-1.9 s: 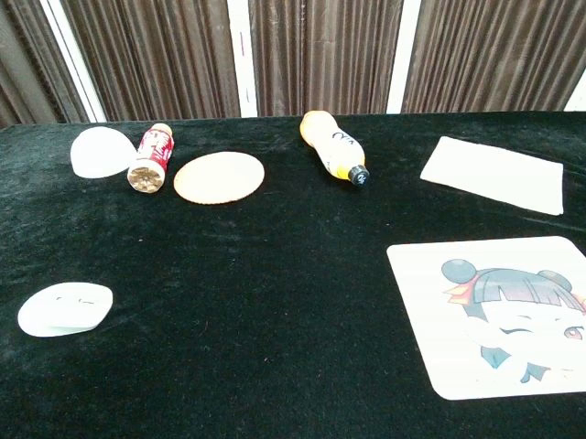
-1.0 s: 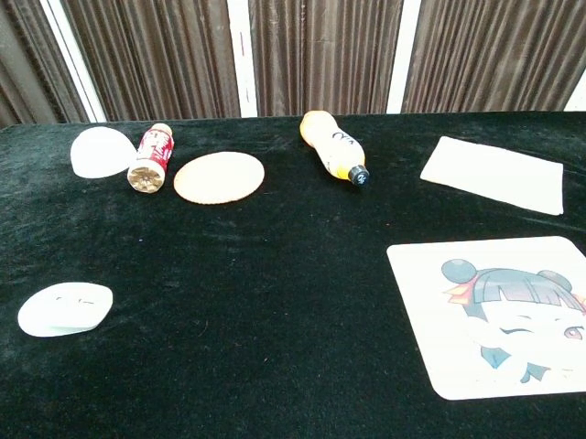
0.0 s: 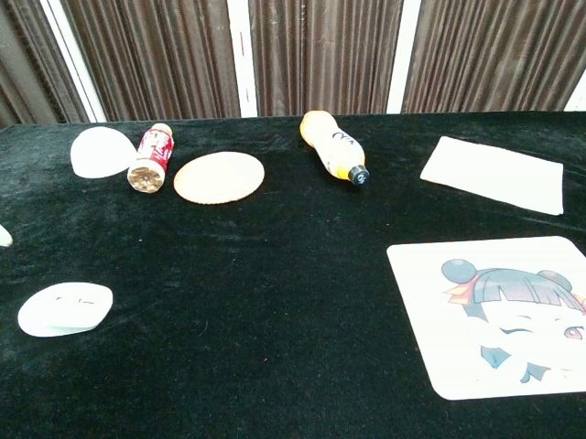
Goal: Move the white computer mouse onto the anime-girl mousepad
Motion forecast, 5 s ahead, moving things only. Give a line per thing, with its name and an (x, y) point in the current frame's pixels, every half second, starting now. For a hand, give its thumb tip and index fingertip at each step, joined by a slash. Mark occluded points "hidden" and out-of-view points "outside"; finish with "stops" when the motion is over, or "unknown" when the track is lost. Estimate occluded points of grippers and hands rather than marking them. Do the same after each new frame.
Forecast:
white computer mouse: (66, 309) (66, 309) (64, 313) (77, 301) (132, 258) (229, 237) (313, 249) (329, 263) stops
left robot hand: (0, 320)/(9, 243) (25, 331)/(63, 261) (45, 339)/(81, 286) (62, 328)/(93, 278) (119, 284)/(146, 237) (215, 260)/(239, 218) (300, 271)/(322, 231) (312, 284)/(353, 197) (182, 235)/(228, 141) outside outside

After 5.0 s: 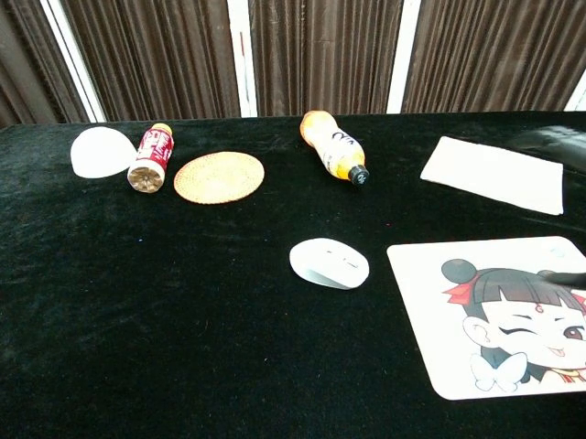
white computer mouse: (329, 263) (329, 263) (329, 263) (329, 263) (329, 252) (330, 253) (332, 250) (371, 231) (429, 233) (494, 264) (517, 288)
right robot hand: (544, 278)/(509, 145) (407, 285)/(385, 177) (338, 299)/(332, 202) (322, 301)/(320, 224) (333, 277)/(334, 227) (337, 277)/(338, 232) (340, 274)/(339, 228) (380, 255)/(374, 205) (442, 256)/(428, 204) (508, 287)/(488, 234) (545, 308)/(524, 254)

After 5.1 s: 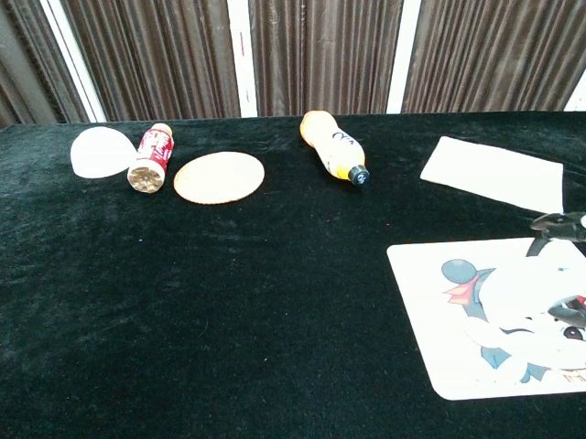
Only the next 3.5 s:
white computer mouse: (520, 292) (541, 308) (542, 310) (538, 304) (530, 288) (518, 278) (500, 277) (499, 277)
right robot hand: (550, 311)/(529, 257) (571, 329)/(545, 267) (569, 337)/(541, 265) (558, 327)/(536, 256) (561, 303)/(534, 220) (548, 276)/(522, 196) (530, 268)/(505, 186) outside

